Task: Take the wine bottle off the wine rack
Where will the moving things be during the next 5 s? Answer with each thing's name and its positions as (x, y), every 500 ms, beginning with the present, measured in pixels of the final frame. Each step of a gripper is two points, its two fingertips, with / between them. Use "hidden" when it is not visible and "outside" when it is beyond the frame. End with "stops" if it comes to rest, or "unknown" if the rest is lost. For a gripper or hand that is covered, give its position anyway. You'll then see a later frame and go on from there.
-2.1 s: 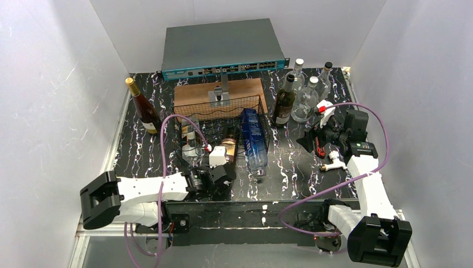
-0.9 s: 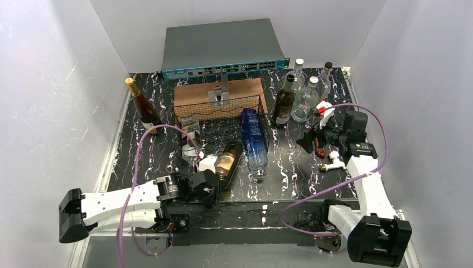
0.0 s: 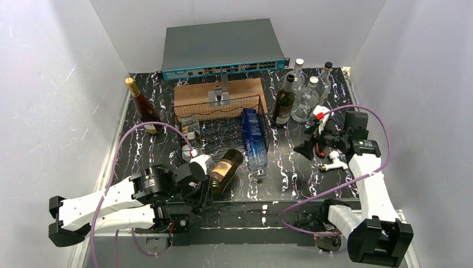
dark wine bottle with gold label: (224, 172) (230, 183) (233, 183) (237, 181) (239, 178) (240, 178) (239, 182) (244, 185) (252, 187) (266, 182) (281, 163)
left gripper: (206, 190)/(211, 199) (215, 192)/(216, 206) (225, 189)/(224, 203) (232, 184)/(229, 198) (235, 180)/(232, 195) (237, 178)/(235, 194) (239, 172)/(231, 193) (234, 170)/(221, 190) (226, 171)/(208, 186) (222, 172)/(203, 184) (226, 169)/(208, 181)
right gripper: (293, 149)/(310, 159) (281, 142)/(284, 166) (256, 154)/(266, 179) (237, 164)/(249, 188) (234, 165)/(243, 189) (234, 167)/(241, 189) (232, 169)/(242, 191) (236, 173)/(249, 194) (244, 178)/(260, 198) (257, 175)/(270, 196) (274, 155)/(281, 175)

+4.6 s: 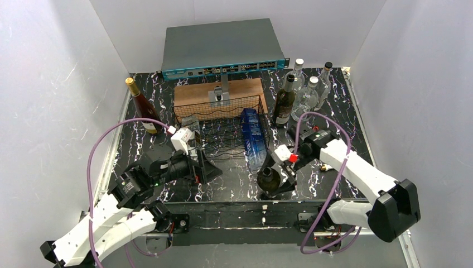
dark wine bottle with gold label: (269, 180) (283, 160) (296, 140) (296, 135) (295, 131) (294, 127) stops
left gripper: (222, 172)/(204, 184) (227, 169)/(208, 181) (230, 166)/(211, 179) (231, 166)/(213, 179) (232, 167)/(215, 179) (234, 166)/(216, 178) (235, 166)/(217, 178) (234, 166)/(217, 178) (234, 166)/(216, 178) (232, 167)/(213, 180) (230, 168)/(211, 181)
right gripper: (259, 172)/(271, 194) (277, 151)/(282, 172) (293, 131)/(292, 150) (294, 125)/(294, 143) (294, 121)/(295, 138) (293, 119)/(294, 134) (295, 117)/(295, 133) (297, 113)/(294, 130) (297, 99)/(295, 119) (289, 81)/(286, 103) (280, 66)/(275, 89)

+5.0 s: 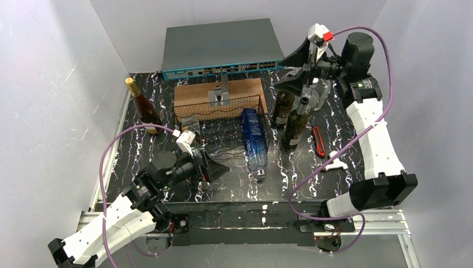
left gripper: (229, 169)/(211, 181) (237, 165)/(222, 178) (245, 162)/(234, 175) (252, 163)/(246, 177) (257, 161)/(254, 176) (260, 157)/(260, 172) (261, 156)/(257, 170) (262, 155)/(255, 168) (263, 154)/(253, 165) stops
right gripper: (279, 64)/(274, 87) (287, 90)/(281, 112) (295, 112)/(287, 133) (300, 116)/(290, 138) (300, 118)/(290, 139) stops

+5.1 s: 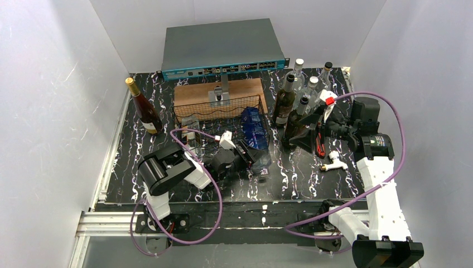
blue glass bottle: (256, 141) (254, 145) (252, 153) (250, 154) (248, 156) (246, 159) (244, 163) (243, 168) (241, 171) (240, 173) (239, 175)
black wire wine rack: (221, 128) (220, 130) (218, 136) (217, 137) (217, 137) (217, 137) (217, 137) (217, 137) (217, 136) (217, 133) (217, 130)
left gripper: (265, 153)/(253, 164) (262, 158)/(249, 171) (257, 164)/(243, 177) (254, 167)/(239, 179) (250, 169)/(235, 182) (247, 174)/(230, 186) (242, 179)/(225, 191) (238, 182)/(222, 195) (235, 184)/(219, 197) stops
right gripper: (299, 121)/(289, 141) (299, 121)/(289, 141) (299, 121)/(289, 141) (299, 122)/(289, 141) (298, 123)/(288, 142) (298, 124)/(288, 143) (297, 125)/(288, 144) (283, 134)/(279, 155) (258, 146)/(262, 166) (243, 149)/(252, 166) (241, 150)/(253, 166)

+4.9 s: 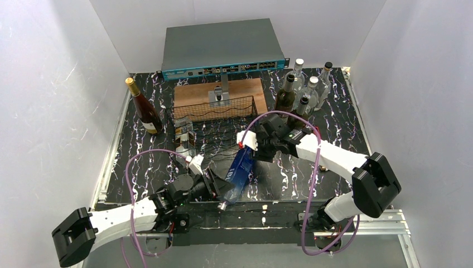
blue glass bottle: (239, 174) (237, 177) (235, 182) (232, 187) (232, 189) (235, 188) (241, 185) (246, 183) (257, 171) (269, 160) (277, 153)
left gripper: (234, 186)/(218, 198) (232, 185)/(215, 196) (230, 184)/(213, 195) (228, 184)/(211, 194) (227, 183)/(211, 193) (228, 178)/(210, 189) (229, 172)/(208, 184) (230, 166)/(207, 178) (229, 162)/(208, 178) (230, 165)/(211, 182) (231, 168)/(213, 186)
right gripper: (242, 148)/(253, 164) (238, 156)/(253, 173) (233, 163)/(253, 183) (223, 165)/(249, 194) (223, 167)/(247, 195) (229, 167)/(250, 193) (236, 167)/(256, 190) (244, 167)/(262, 186) (256, 159)/(269, 175) (268, 148)/(271, 163) (279, 141)/(277, 156)

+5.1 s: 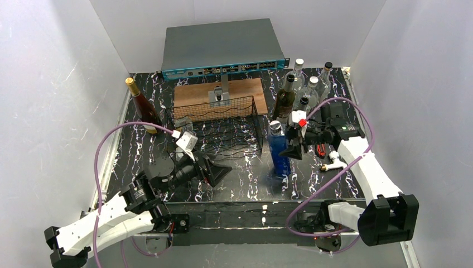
blue glass bottle: (279, 151) (293, 144) (301, 140) (306, 136) (310, 132) stops
left gripper: (231, 169)/(214, 187) (228, 170)/(209, 188) (225, 171)/(207, 189) (223, 171)/(205, 190) (221, 172)/(204, 191) (220, 172)/(203, 191) (218, 172)/(201, 191) (216, 173)/(200, 192) (212, 171)/(197, 189) (209, 170)/(195, 188) (206, 170)/(193, 187)
right gripper: (282, 139)/(279, 155) (295, 132)/(292, 147) (303, 128)/(300, 143) (308, 125)/(304, 138) (313, 122)/(308, 134) (314, 121)/(308, 133) (317, 122)/(311, 135) (322, 129)/(316, 141) (319, 137)/(313, 151) (312, 143)/(305, 159) (293, 143)/(288, 161)

